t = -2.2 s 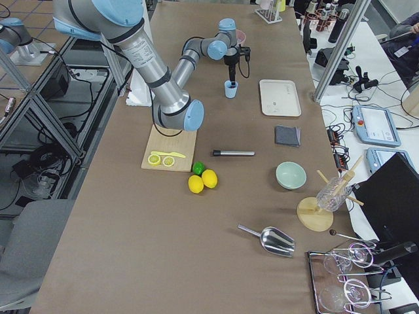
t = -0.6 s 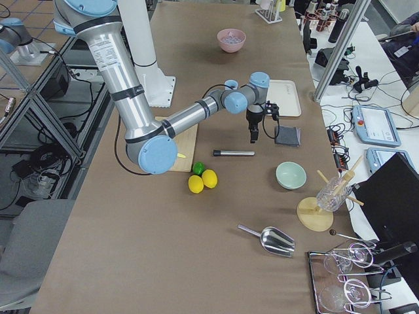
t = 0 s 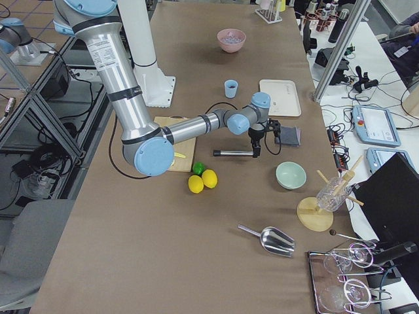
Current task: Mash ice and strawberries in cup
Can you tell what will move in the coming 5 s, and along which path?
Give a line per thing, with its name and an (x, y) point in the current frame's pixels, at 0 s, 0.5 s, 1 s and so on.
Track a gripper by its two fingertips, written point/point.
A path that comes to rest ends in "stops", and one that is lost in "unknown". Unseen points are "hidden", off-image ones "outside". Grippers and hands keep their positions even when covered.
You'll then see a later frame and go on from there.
steel muddler with black tip: (234, 153) (234, 153) (234, 153) (234, 153) (234, 153) (234, 153) (235, 145) (237, 128) (239, 111) (240, 93) (238, 78)
robot's right gripper: (252, 143)/(255, 157) (249, 144)/(251, 157) (247, 146)/(248, 158) (244, 145)/(245, 156) (243, 148)/(244, 158) (243, 149)/(243, 157) (244, 145)/(244, 150) (252, 126)/(253, 130) (254, 107)/(255, 111) (248, 84)/(251, 87) (245, 69)/(248, 72)

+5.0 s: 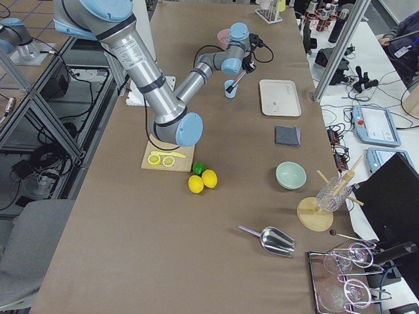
steel muddler with black tip: (238, 78) (236, 70) (235, 70) (233, 70) (233, 69) (233, 66) (234, 63) (235, 63) (236, 67) (236, 72) (233, 74)
robot's right gripper: (245, 70)/(248, 73) (242, 60)/(246, 62) (242, 54)/(246, 56) (237, 56)/(241, 58) (234, 62)/(238, 64) (236, 56)/(240, 58) (240, 44)/(244, 47) (241, 50)/(245, 53) (244, 54)/(248, 56) (241, 59)/(245, 61) (237, 62)/(241, 64)

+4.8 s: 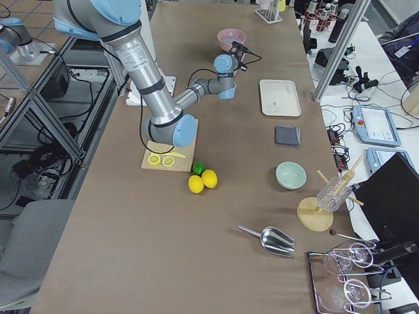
steel muddler with black tip: (234, 74) (233, 71) (234, 68) (234, 69) (232, 88) (229, 117) (228, 133) (229, 144) (229, 156) stops
robot's right gripper: (238, 62)/(242, 64) (238, 59)/(242, 61) (240, 45)/(243, 48) (241, 58)/(243, 61) (244, 81)/(244, 85) (238, 116)/(239, 121) (240, 137)/(241, 141) (241, 149)/(241, 153) (239, 155)/(239, 159) stops

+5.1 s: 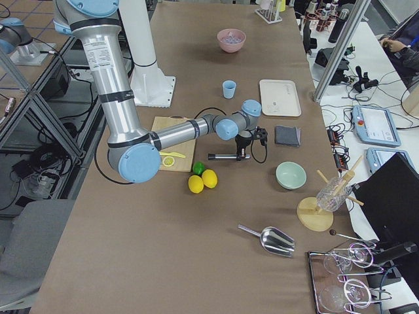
robot's left gripper: outside/(233, 4) outside/(233, 4) outside/(233, 4) outside/(232, 5) outside outside stops
robot's right gripper: (238, 156)/(238, 160) (238, 150)/(239, 162) (241, 146)/(243, 160) (253, 145)/(255, 160) (263, 161)/(268, 177) (257, 193)/(262, 213) (243, 212)/(244, 234) (240, 212)/(240, 235) (240, 209)/(241, 231) stops

